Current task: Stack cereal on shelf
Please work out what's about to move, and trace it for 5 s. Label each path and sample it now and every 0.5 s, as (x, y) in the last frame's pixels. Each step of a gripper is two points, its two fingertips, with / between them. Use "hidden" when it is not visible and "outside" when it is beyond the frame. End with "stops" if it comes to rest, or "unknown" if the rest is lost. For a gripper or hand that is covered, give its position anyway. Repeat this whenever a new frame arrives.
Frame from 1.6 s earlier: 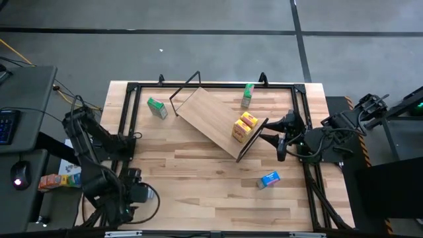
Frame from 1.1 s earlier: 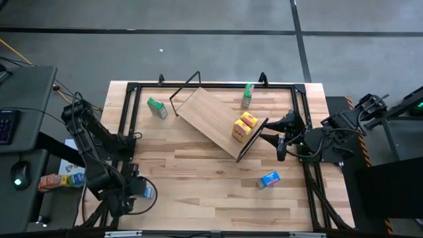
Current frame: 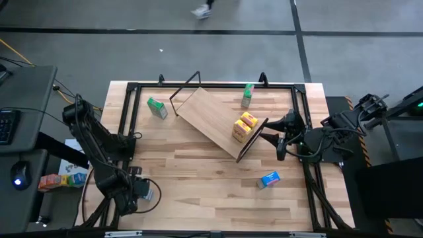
blue cereal box: (144, 194) (174, 162) (204, 131) (212, 126) (219, 120) (227, 115) (225, 116) (225, 116) stops
robot's left gripper: (140, 188)/(138, 197) (155, 169)/(152, 176) (199, 123)/(196, 130) (217, 108)/(214, 114) (222, 111)/(219, 116) (225, 111)/(221, 118) (226, 107)/(222, 116) (224, 108)/(220, 117) (227, 108)/(223, 114) stops

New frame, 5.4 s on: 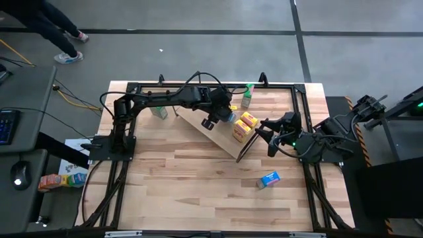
robot's left gripper: (227, 110)/(223, 116) (229, 107)/(226, 114) (226, 110)/(222, 116) (227, 112)/(222, 118) (227, 112)/(222, 118) (230, 107)/(223, 117) (229, 103)/(222, 113) (222, 87)/(221, 100) (198, 94)/(199, 105) (182, 102)/(178, 111) (182, 100)/(179, 110)
robot's right gripper: (255, 128)/(260, 122) (255, 129)/(260, 122) (255, 129)/(260, 122) (255, 129)/(260, 122) (255, 129)/(260, 122) (255, 129)/(260, 123) (255, 129)/(260, 123) (255, 129)/(260, 123) (255, 130)/(259, 123) (252, 139)/(255, 130) (258, 169)/(255, 160)

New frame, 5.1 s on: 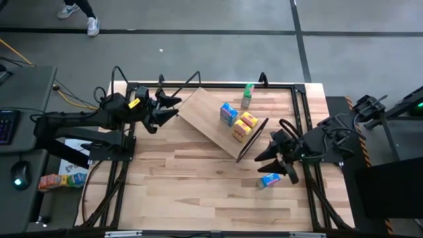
blue cereal box: (268, 180) (269, 183) (268, 180) hidden hidden hidden hidden (226, 144) (224, 125) stops
robot's right gripper: (258, 170)/(255, 161) (272, 180)/(271, 170) (280, 188)/(279, 177) (273, 187)/(270, 174) (270, 188)/(266, 176) (267, 189)/(265, 179) (267, 192)/(264, 186) (219, 132)/(221, 127) (219, 123)/(222, 119) (219, 118)/(223, 115) (220, 121)/(224, 118)

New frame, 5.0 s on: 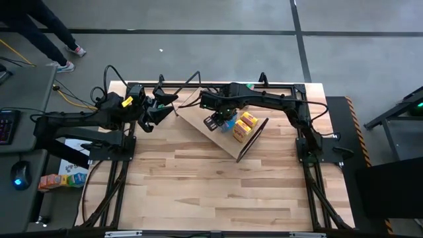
robot's left gripper: (178, 97)/(174, 107) (178, 97)/(174, 107) (178, 97)/(174, 107) (178, 97)/(174, 107) (178, 97)/(174, 107) (179, 98)/(176, 108) (180, 98)/(176, 108) (181, 99)/(177, 109) (175, 96)/(178, 104) (149, 96)/(149, 108) (158, 95)/(156, 106)
robot's right gripper: (220, 121)/(224, 118) (217, 123)/(221, 120) (216, 123)/(222, 119) (215, 123)/(223, 117) (220, 120)/(227, 113) (227, 119)/(232, 110) (260, 121)/(268, 115) (252, 111)/(256, 104) stops

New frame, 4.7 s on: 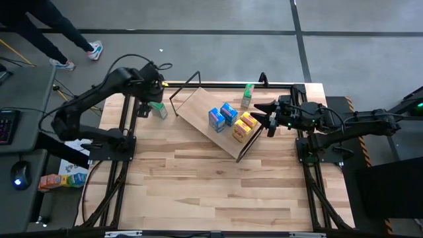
green cereal box: (157, 108) (157, 108) (157, 108) (157, 108) (156, 108) (154, 108) (156, 120) (182, 106) (203, 95) stops
robot's left gripper: (153, 96)/(151, 107) (158, 97)/(155, 107) (158, 98)/(154, 108) (159, 100)/(155, 110) (157, 102)/(155, 108) (152, 104)/(151, 108) (153, 115)/(153, 119) (181, 93)/(180, 98) (198, 90)/(196, 95) stops

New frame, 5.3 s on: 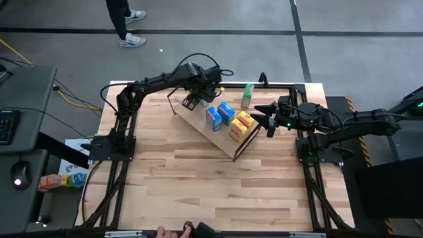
robot's left gripper: (201, 90)/(196, 98) (202, 88)/(197, 97) (199, 81)/(195, 91) (176, 67)/(180, 78) (144, 69)/(143, 80) stops
robot's right gripper: (250, 114)/(253, 108) (250, 114)/(253, 108) (250, 115)/(253, 109) (253, 103)/(255, 99) (247, 101)/(250, 97) (250, 79)/(260, 79) (240, 86)/(249, 83) (250, 88)/(261, 89) (244, 85)/(254, 86) (244, 86)/(254, 88) (242, 89)/(252, 91)

